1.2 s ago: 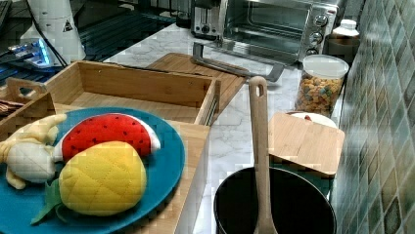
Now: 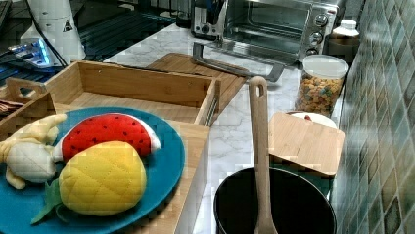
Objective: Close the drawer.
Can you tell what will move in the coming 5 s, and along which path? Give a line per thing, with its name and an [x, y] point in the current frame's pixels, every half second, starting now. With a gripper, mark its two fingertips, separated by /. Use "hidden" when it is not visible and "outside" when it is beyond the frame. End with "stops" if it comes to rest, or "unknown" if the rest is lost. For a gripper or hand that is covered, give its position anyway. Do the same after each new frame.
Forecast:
wooden drawer: [133, 101] [133, 101] [133, 101] [133, 101] [133, 101] [131, 103] [122, 115] [113, 126] hidden hidden hidden
black robot gripper: [208, 23]/[212, 24] [199, 38]/[204, 39] [191, 53]/[195, 54] [182, 68]/[187, 69] [173, 71]/[177, 72] [163, 74]/[168, 75] [153, 86]/[158, 87] [143, 98]/[148, 98] [136, 104]/[142, 105] [131, 108]/[136, 110] [127, 111]/[133, 112]

